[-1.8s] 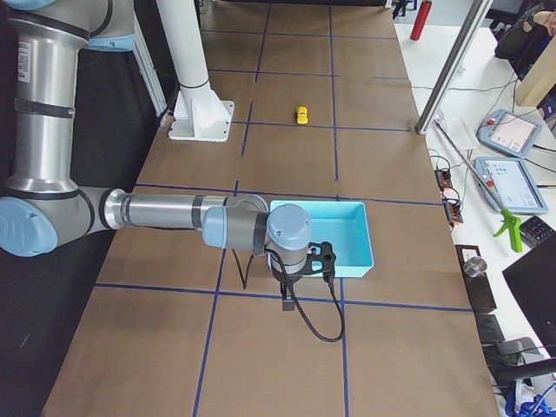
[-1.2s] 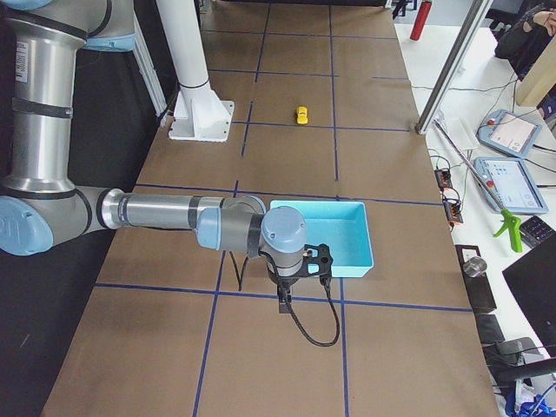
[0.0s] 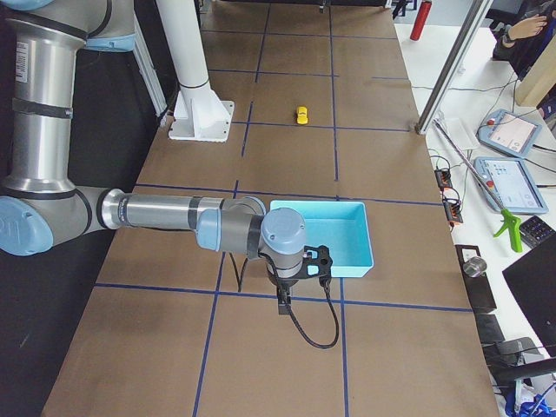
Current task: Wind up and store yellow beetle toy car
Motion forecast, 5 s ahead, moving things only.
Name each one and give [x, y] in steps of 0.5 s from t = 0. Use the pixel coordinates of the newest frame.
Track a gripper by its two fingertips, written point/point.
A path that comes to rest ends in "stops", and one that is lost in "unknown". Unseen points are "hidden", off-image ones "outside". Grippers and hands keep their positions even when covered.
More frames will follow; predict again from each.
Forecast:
robot's left gripper: [326, 17]/[320, 22] [331, 43]/[321, 48] [330, 64]/[317, 70] [324, 79]/[308, 84] [311, 100]/[293, 103] [307, 111]/[288, 110] [311, 114]/[292, 114] [313, 116]/[294, 117] [311, 120]/[293, 121] stops

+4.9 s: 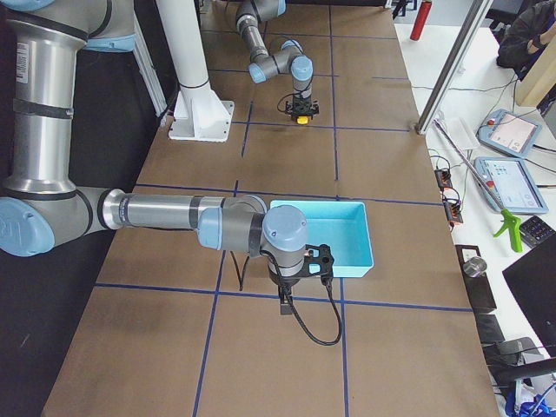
yellow beetle toy car: [301, 116] [301, 116] [302, 116] [302, 116] [300, 118] [298, 121] [296, 124] [295, 126] [297, 122] [299, 118] [300, 114]
robot's left gripper: [311, 124]/[294, 124] [311, 125]/[294, 125] [310, 126]/[296, 125] [309, 127]/[298, 126] [309, 127]/[298, 127] [304, 132]/[294, 131] [302, 136]/[291, 135] [302, 137]/[291, 135] [302, 137]/[291, 136] [304, 133]/[294, 132] [306, 126]/[296, 126]

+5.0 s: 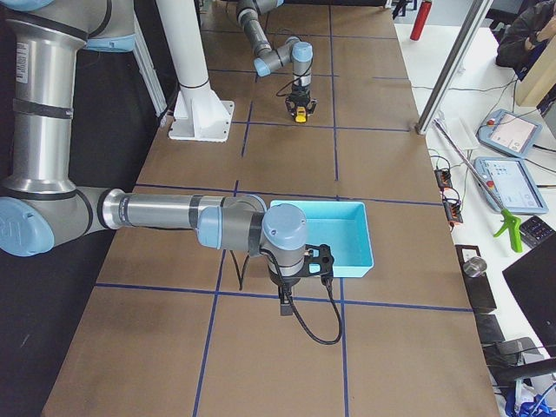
yellow beetle toy car: [301, 114] [298, 136] [296, 159] [294, 179] [290, 194] [289, 199] stops
robot's left gripper: [306, 126]/[296, 126] [309, 119]/[298, 119] [319, 99]/[301, 100] [327, 78]/[310, 79] [324, 56]/[308, 58] [324, 17]/[312, 24] outside/[307, 5] outside/[308, 1] outside/[309, 1] [308, 1]/[307, 7] [307, 2]/[306, 8]
robot's right gripper: [286, 275]/[287, 308] [286, 275]/[287, 308] [286, 275]/[287, 308] [286, 275]/[288, 308] [286, 275]/[288, 308] [287, 275]/[288, 307] [301, 251]/[307, 281] [293, 201]/[303, 225] [287, 178]/[305, 196] [285, 176]/[311, 186] [283, 176]/[308, 179]

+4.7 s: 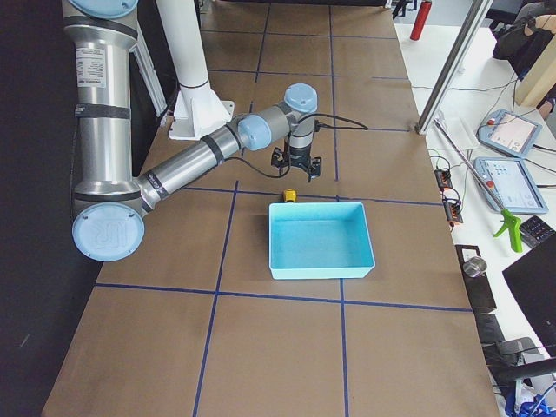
yellow beetle toy car: [289, 199] [289, 199] [289, 199] [289, 199] [290, 199] [290, 197] [291, 195] [291, 193] [295, 200] [299, 208] [303, 216]
robot's right gripper: [283, 175]/[309, 181] [282, 180]/[307, 182] [280, 191]/[304, 191] [277, 197]/[299, 197] [275, 199]/[298, 199] [278, 200]/[300, 200] [284, 200]/[296, 200] [285, 189]/[296, 189] [289, 170]/[301, 170] [300, 188]/[313, 188] [297, 215]/[310, 215]

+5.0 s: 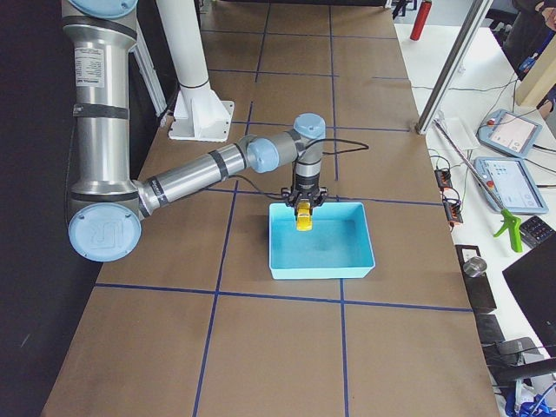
yellow beetle toy car: [303, 216] [309, 227] [316, 238] [317, 242] [316, 242] [314, 242] [314, 242] [314, 242] [314, 242] hidden hidden
robot's right gripper: [297, 217]/[310, 217] [305, 241]/[318, 241] [310, 240]/[322, 240] [306, 236]/[325, 237] [311, 224]/[337, 227] [315, 209]/[344, 219] [305, 218]/[323, 244] [293, 250]/[301, 282] [291, 264]/[291, 297] [292, 277]/[290, 311] [296, 266]/[294, 298]

